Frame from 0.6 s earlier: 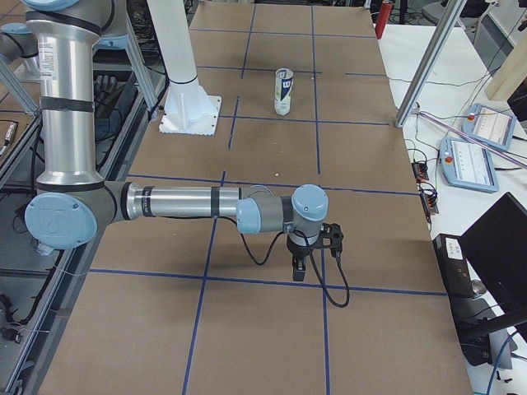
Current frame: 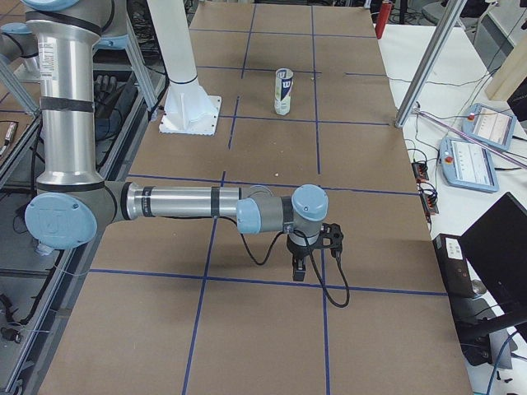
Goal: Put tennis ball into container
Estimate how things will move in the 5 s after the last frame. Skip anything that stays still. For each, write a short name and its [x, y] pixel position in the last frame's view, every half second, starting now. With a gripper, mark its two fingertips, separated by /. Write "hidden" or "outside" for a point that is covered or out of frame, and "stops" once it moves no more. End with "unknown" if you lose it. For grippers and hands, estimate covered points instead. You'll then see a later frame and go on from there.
left gripper: outside outside outside outside outside [293, 68]/[293, 62] [289, 78]/[289, 72] [285, 88]/[285, 81] [285, 88]/[285, 82] [285, 84]/[285, 79] [285, 72]/[285, 67]

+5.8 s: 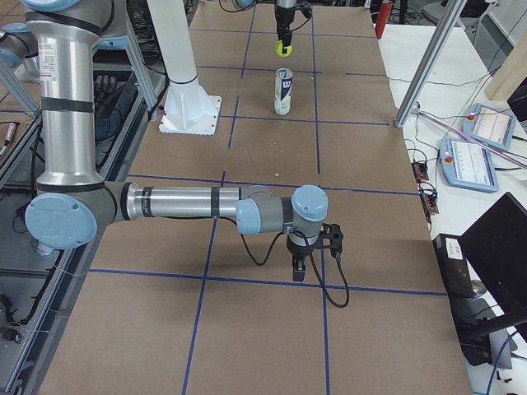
yellow tennis ball: [284, 49] [284, 55] [284, 62] [284, 68] [284, 76] stops
left gripper: [284, 53]/[284, 48] [284, 59]/[284, 55] [285, 66]/[285, 61] [285, 68]/[285, 63] [285, 64]/[285, 58] outside outside outside outside outside outside

